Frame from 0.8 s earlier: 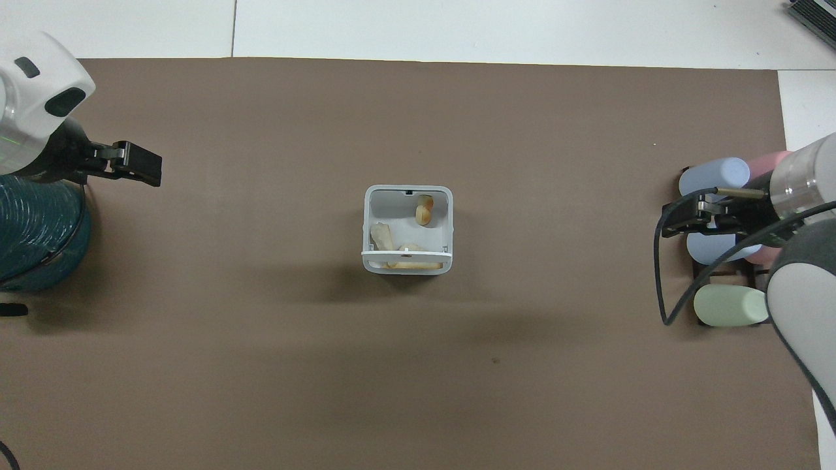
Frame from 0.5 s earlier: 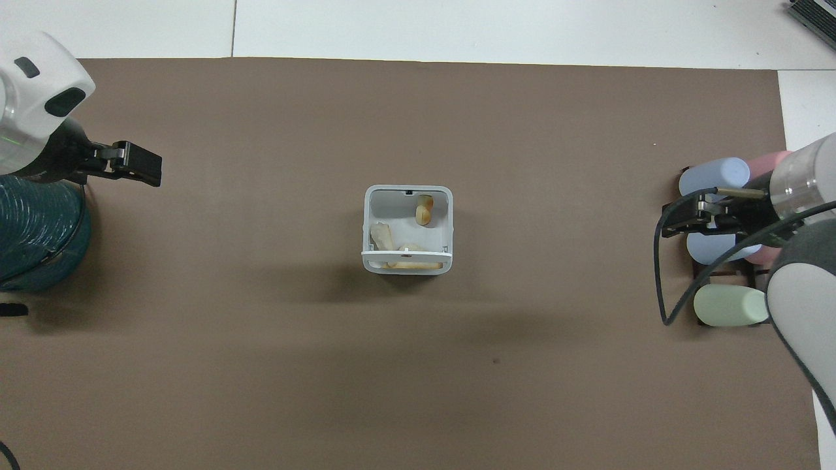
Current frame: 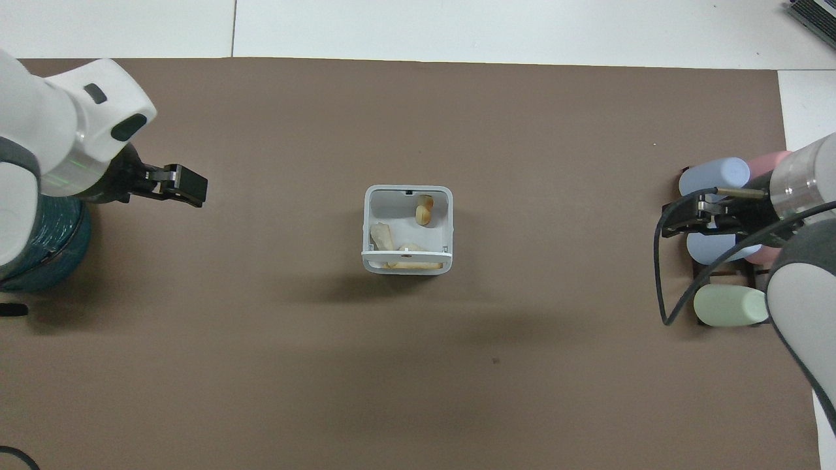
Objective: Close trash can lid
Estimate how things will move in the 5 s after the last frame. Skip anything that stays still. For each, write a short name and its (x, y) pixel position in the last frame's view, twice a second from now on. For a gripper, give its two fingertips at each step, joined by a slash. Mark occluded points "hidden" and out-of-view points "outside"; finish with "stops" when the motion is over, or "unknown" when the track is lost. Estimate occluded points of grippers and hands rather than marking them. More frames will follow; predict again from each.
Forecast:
white trash can lid: (408, 257) (408, 257) (408, 257) (408, 257) (408, 252) (408, 243) (408, 236) stops
left gripper: (202, 205)/(206, 181) (326, 273)/(327, 255) (398, 300)/(398, 289) (409, 279)/(408, 272) (419, 255)/(418, 248) (421, 240)/(420, 234) (417, 223)/(416, 217) (411, 209)/(410, 203) (414, 205)/(413, 200) stops

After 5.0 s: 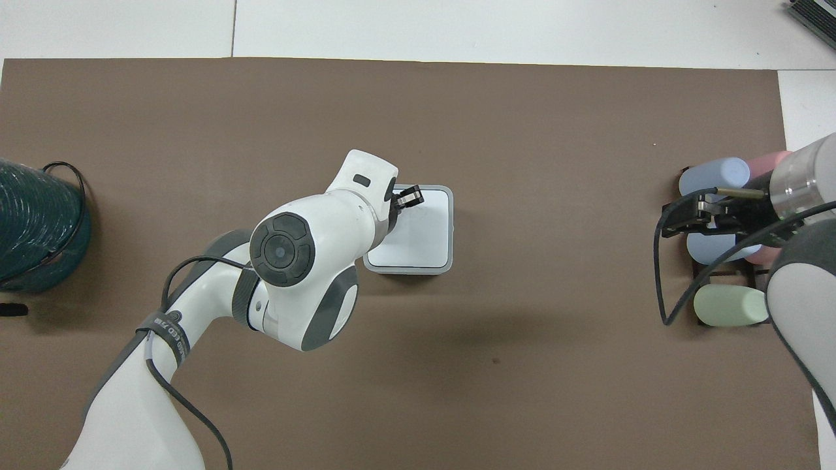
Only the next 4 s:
left gripper: (417, 201)/(415, 196) (419, 195)/(418, 190) (385, 171)/(383, 165) (328, 151)/(326, 145) (185, 159)/(185, 151) (126, 187)/(125, 178) (132, 198)/(129, 180) (136, 195)/(133, 172) (130, 193)/(128, 168)

